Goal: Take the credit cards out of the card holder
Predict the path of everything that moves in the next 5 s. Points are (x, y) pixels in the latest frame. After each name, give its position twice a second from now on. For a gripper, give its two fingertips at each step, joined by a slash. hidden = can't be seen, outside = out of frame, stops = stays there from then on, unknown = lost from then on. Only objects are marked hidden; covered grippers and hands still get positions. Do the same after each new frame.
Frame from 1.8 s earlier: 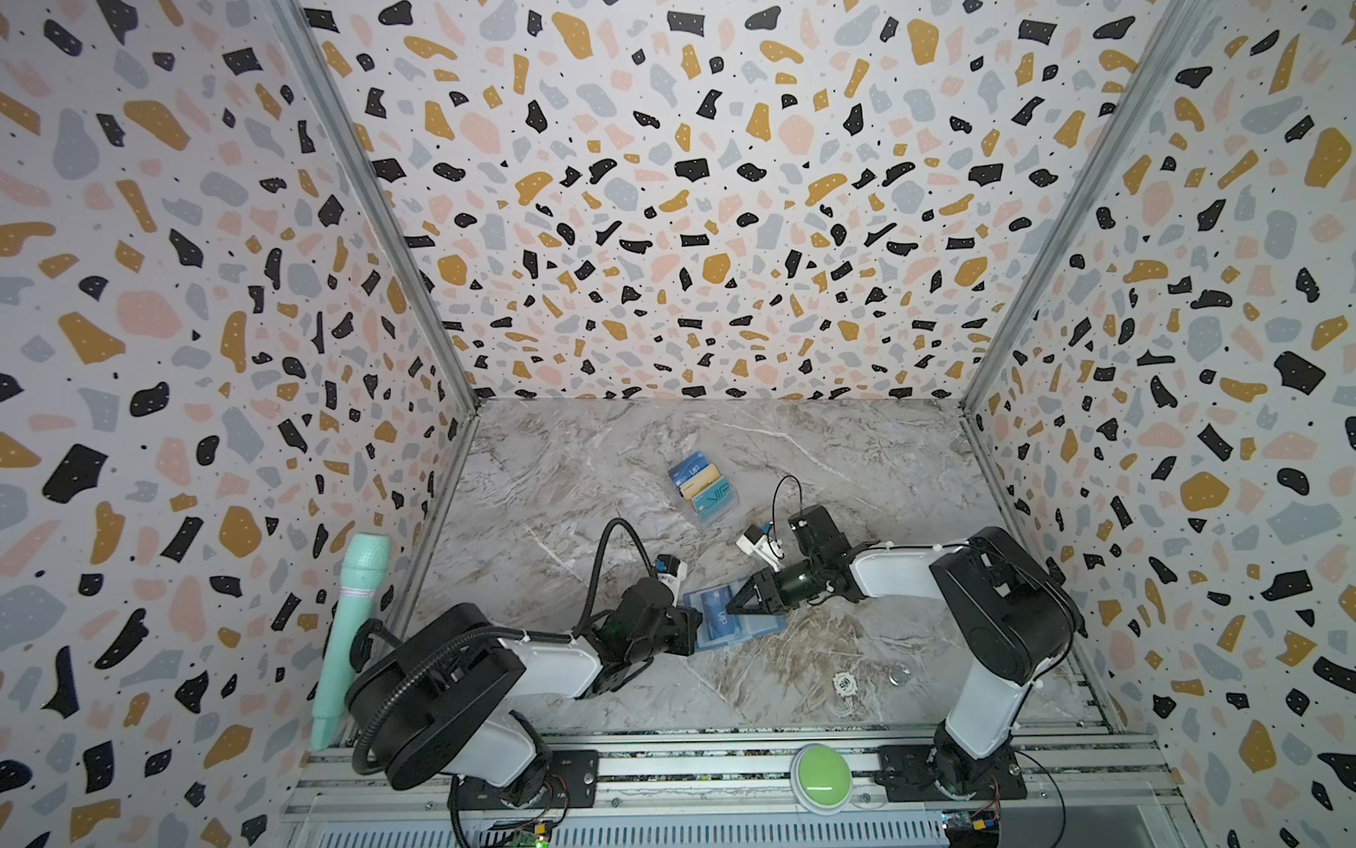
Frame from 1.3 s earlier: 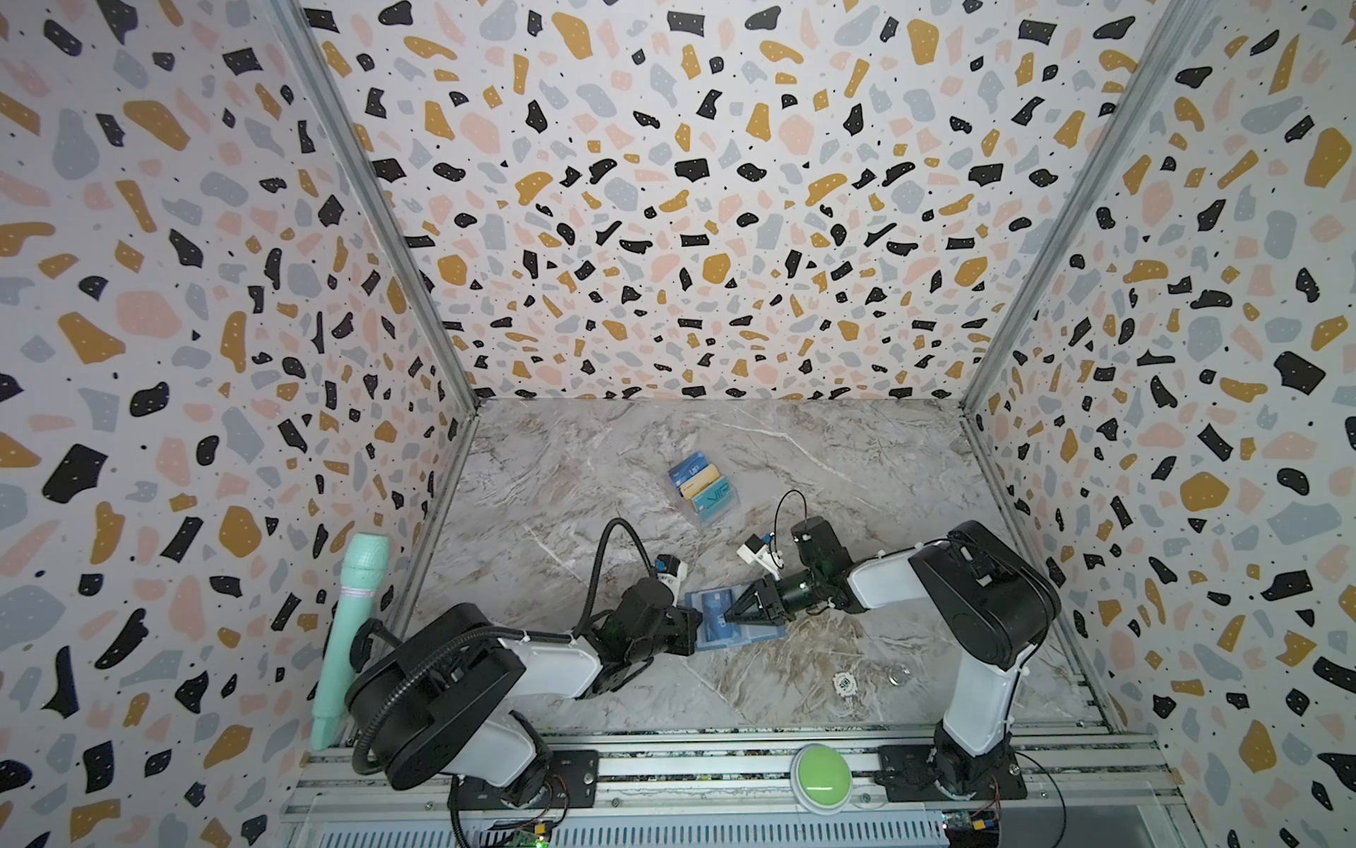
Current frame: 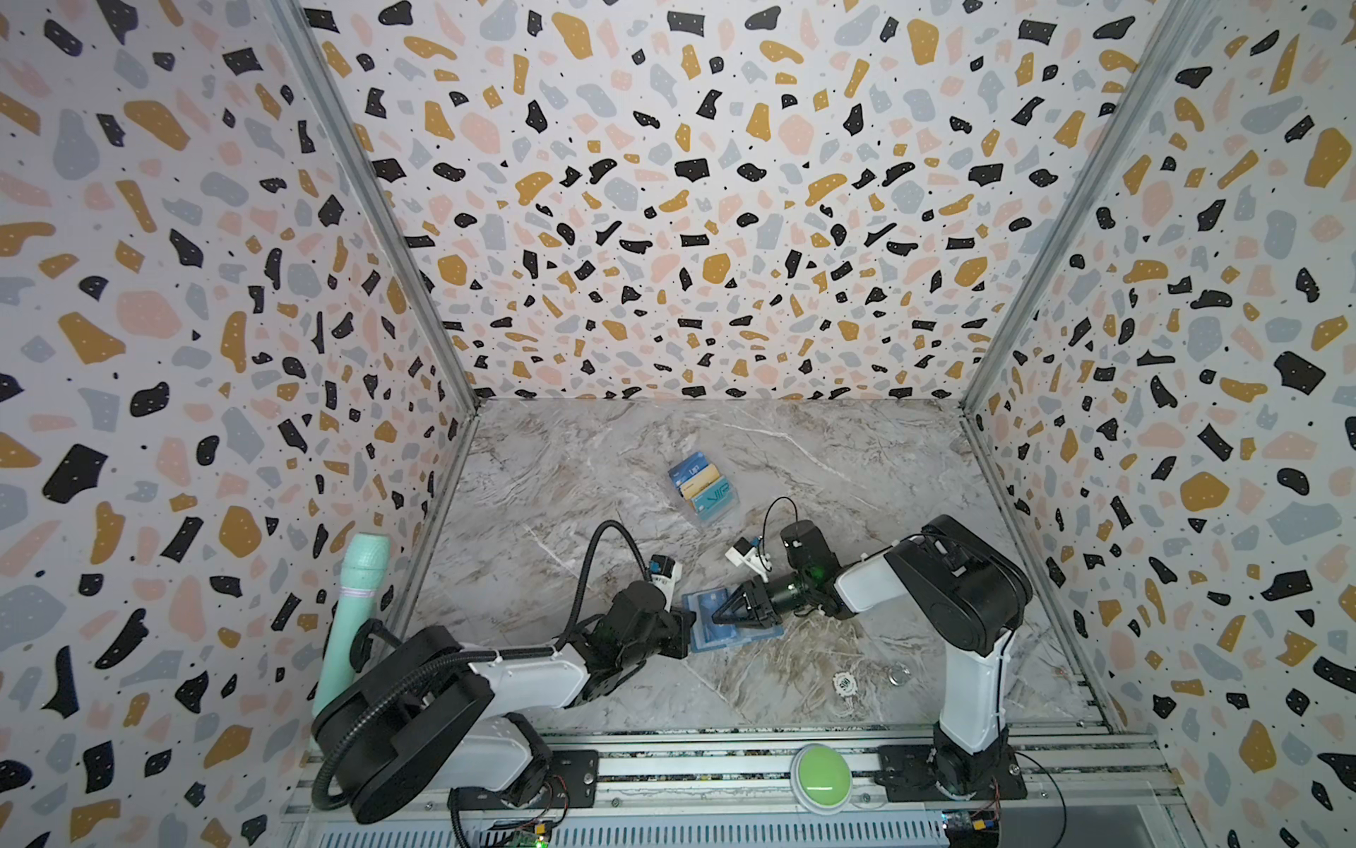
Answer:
blue credit card: (714, 617) (714, 617) (714, 616) (715, 614) (722, 609) (730, 605) (738, 600) (747, 594) (755, 581) (753, 589) (748, 601)
robot's left gripper: (694, 617)/(694, 617) (707, 611)/(707, 611) (703, 622)/(703, 622) (703, 621)/(703, 621) (702, 621)/(702, 621) (702, 620)/(702, 620) (702, 620)/(702, 620) (699, 619)/(699, 619) (694, 584)/(717, 592) (724, 573)/(743, 593) (727, 569)/(741, 587)
robot's right gripper: (714, 617)/(719, 621) (713, 616)/(718, 620) (713, 614)/(717, 618) (719, 610)/(723, 614) (726, 606)/(729, 609) (731, 604)/(734, 607) (740, 604)/(742, 605) (750, 597)/(751, 598) (762, 581)/(762, 581) (757, 590)/(757, 589) (754, 606)/(754, 605)

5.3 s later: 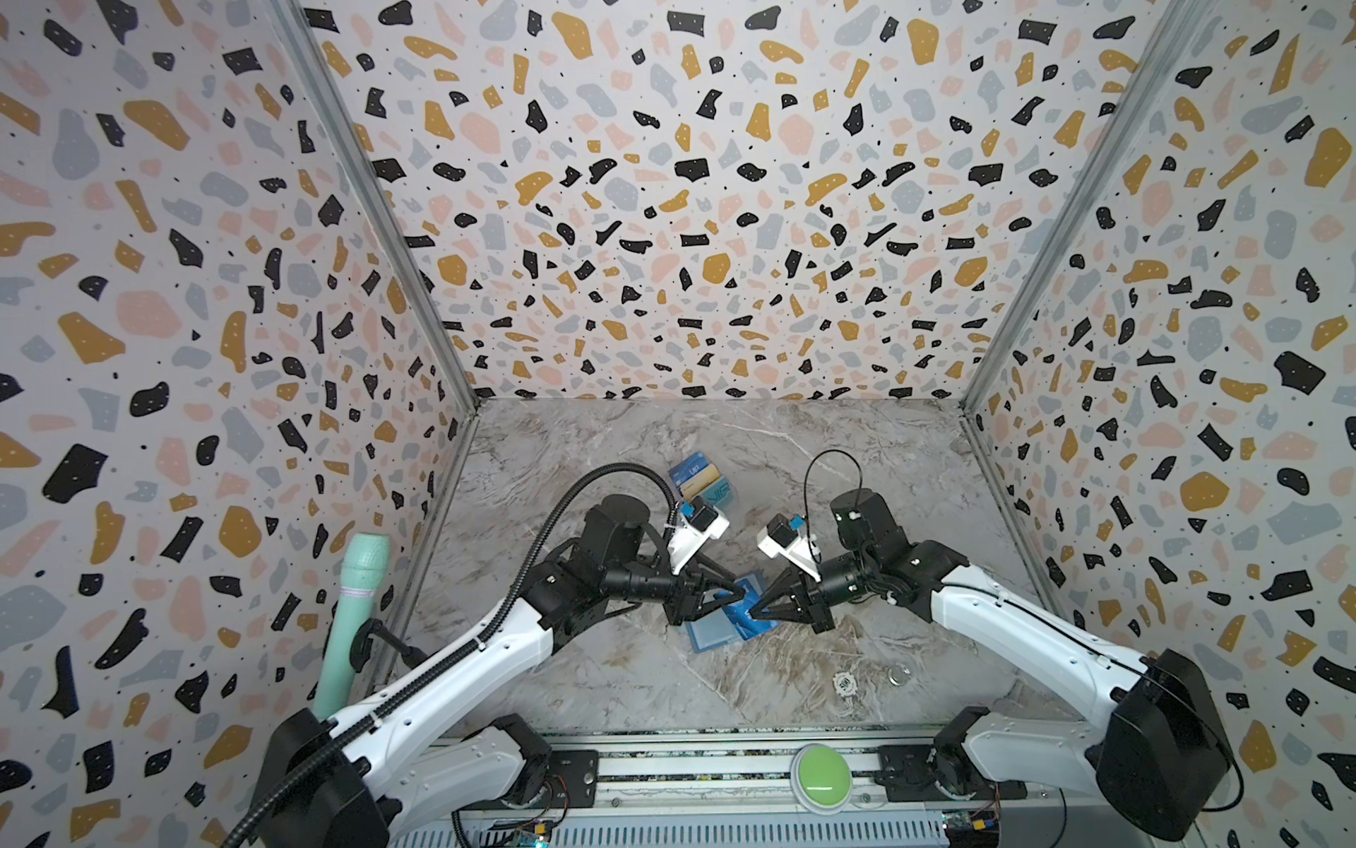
blue credit card: (746, 608) (743, 605) (741, 585) (739, 549) (736, 528) (733, 522) (745, 540) (751, 569) (741, 596) (731, 597) (728, 591)
robot's left gripper: (735, 579)/(742, 593) (738, 595)/(739, 597) (740, 575)/(740, 575) (724, 532)/(724, 532) (718, 519)/(718, 519) (711, 516)/(711, 516) (705, 501)/(723, 517) (714, 514)/(731, 544) (725, 566)/(729, 590) (728, 577)/(730, 591) (731, 585)/(731, 591)
robot's right gripper: (750, 613)/(750, 613) (745, 610)/(745, 610) (754, 598)/(758, 574) (767, 584)/(771, 559) (750, 548)/(748, 537) (747, 535)/(747, 535) (770, 531)/(770, 531) (779, 577)/(779, 576) (760, 598)/(760, 598) (753, 600)/(753, 600) (751, 591)/(751, 591)

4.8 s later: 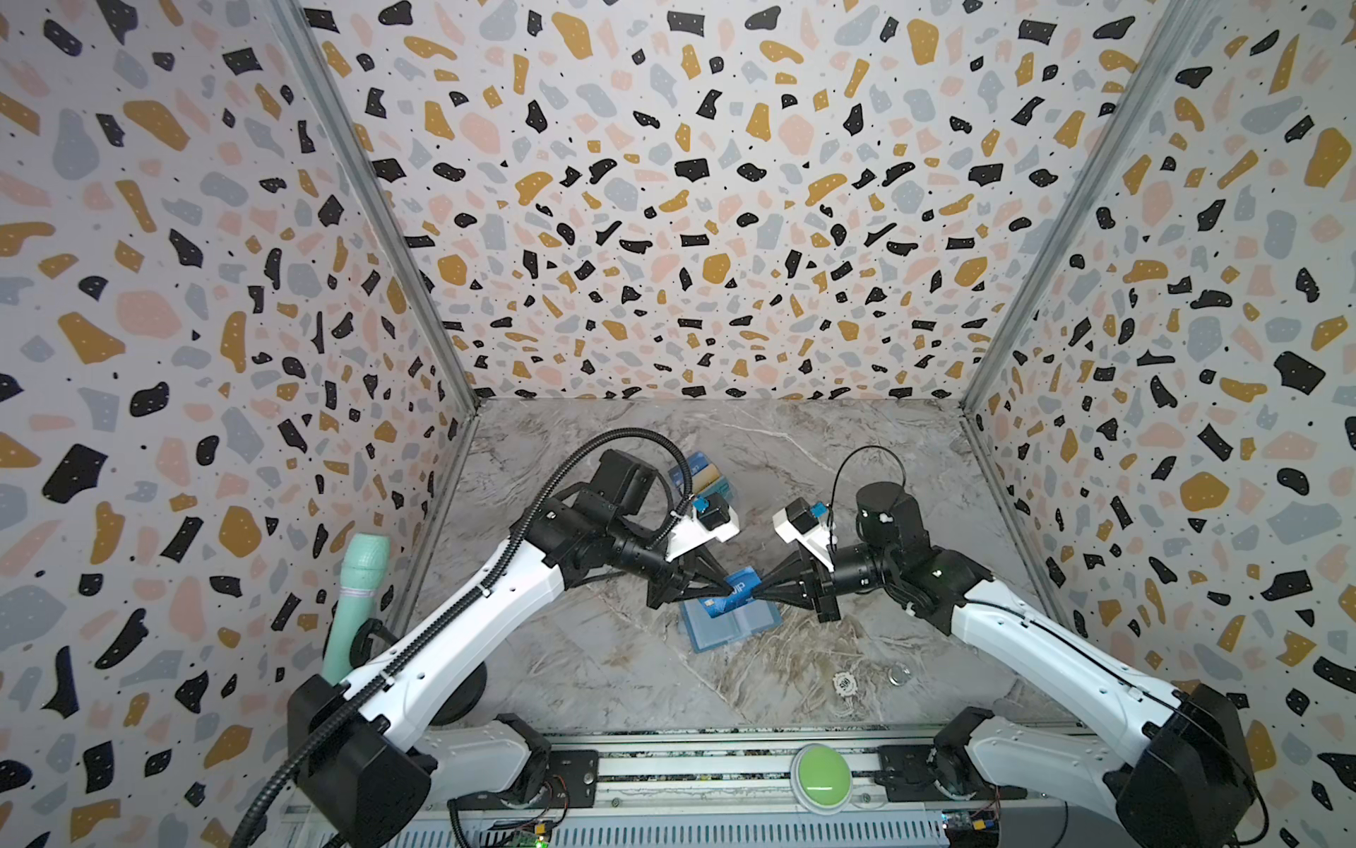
blue credit card: (729, 591) (727, 591) (700, 530) (676, 470) (676, 433) (681, 436) (684, 448) (685, 460) stops
robot's left gripper: (730, 583)/(731, 592) (731, 586)/(731, 587) (727, 554)/(727, 554) (679, 463)/(679, 463) (674, 426)/(674, 426) (685, 431)/(685, 431) (688, 444)/(688, 444) (688, 457)/(688, 457) stops
robot's right gripper: (752, 594)/(752, 593) (751, 590)/(751, 590) (771, 577)/(784, 545) (809, 539)/(847, 517) (822, 531)/(864, 511) stops

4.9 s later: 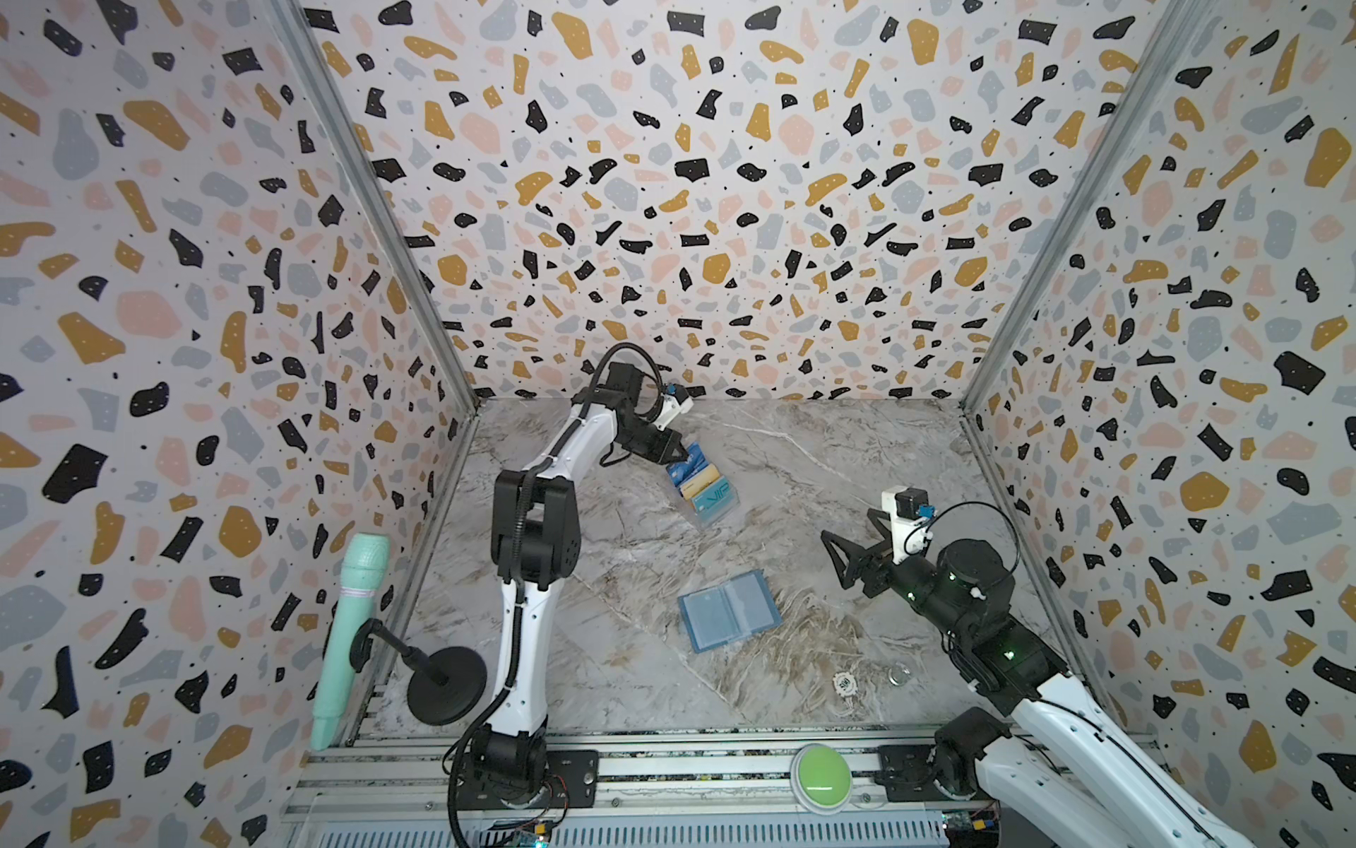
robot's left gripper: (690, 458)/(690, 458) (690, 456)/(691, 456) (681, 459)/(686, 461) (647, 431)/(662, 435) (677, 533)/(691, 537) (701, 602)/(707, 604) (689, 619)/(689, 619) (684, 629)/(684, 629) stops
robot's right gripper: (825, 534)/(869, 515) (826, 534)/(869, 515) (821, 537)/(863, 517) (793, 547)/(829, 526) (769, 560)/(794, 548) (742, 588)/(772, 572) (729, 597)/(757, 581) (700, 614)/(729, 592) (701, 621)/(726, 602) (707, 614)/(727, 599) (717, 609)/(735, 596)

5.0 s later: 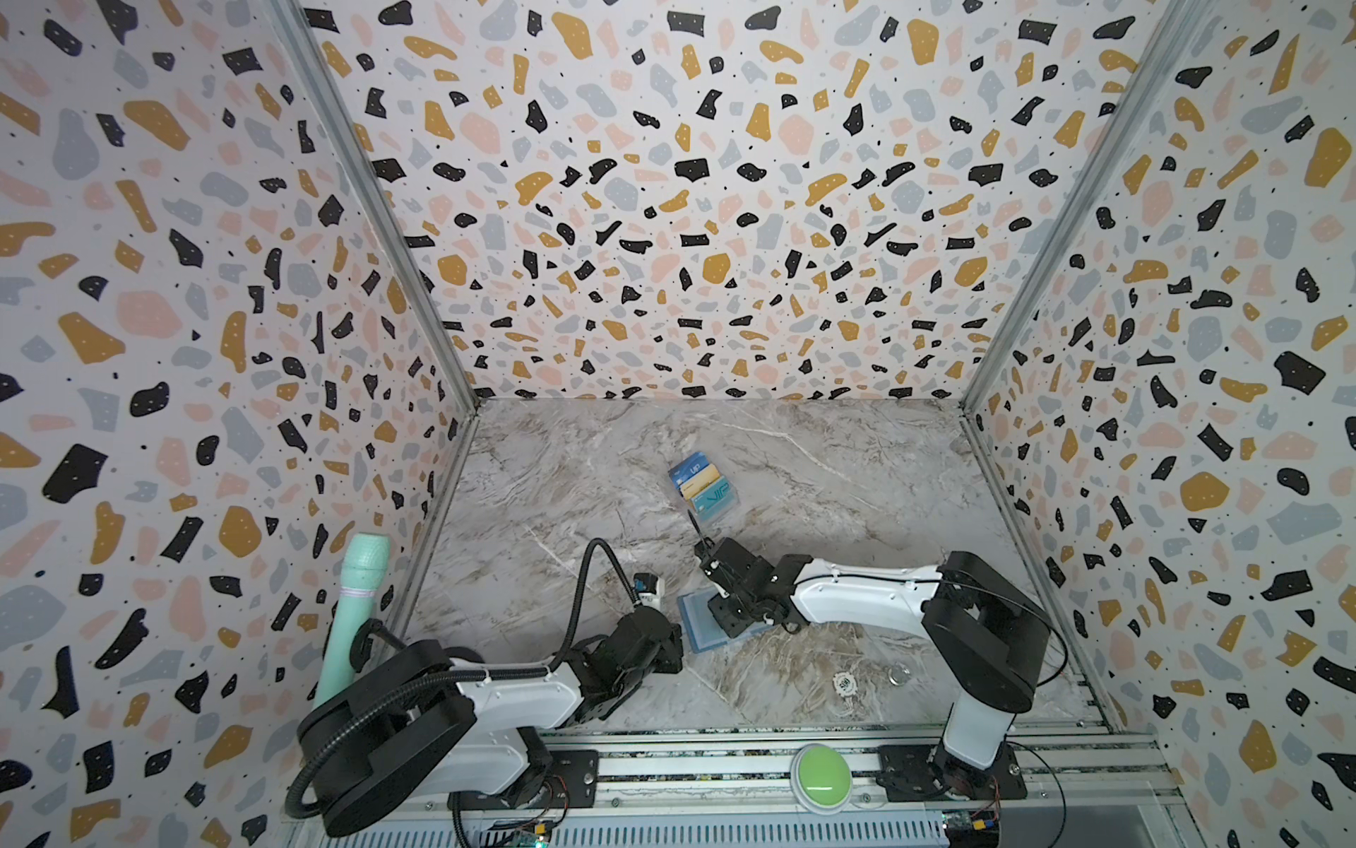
robot's right gripper: (717, 609)/(735, 596) (698, 624)/(724, 601) (700, 637)/(725, 614) (703, 633)/(727, 610) (699, 639)/(724, 614) (701, 636)/(727, 611) (700, 639)/(725, 613) (703, 634)/(726, 611) (708, 629)/(730, 609) (723, 615)/(742, 599) (740, 604)/(760, 590)

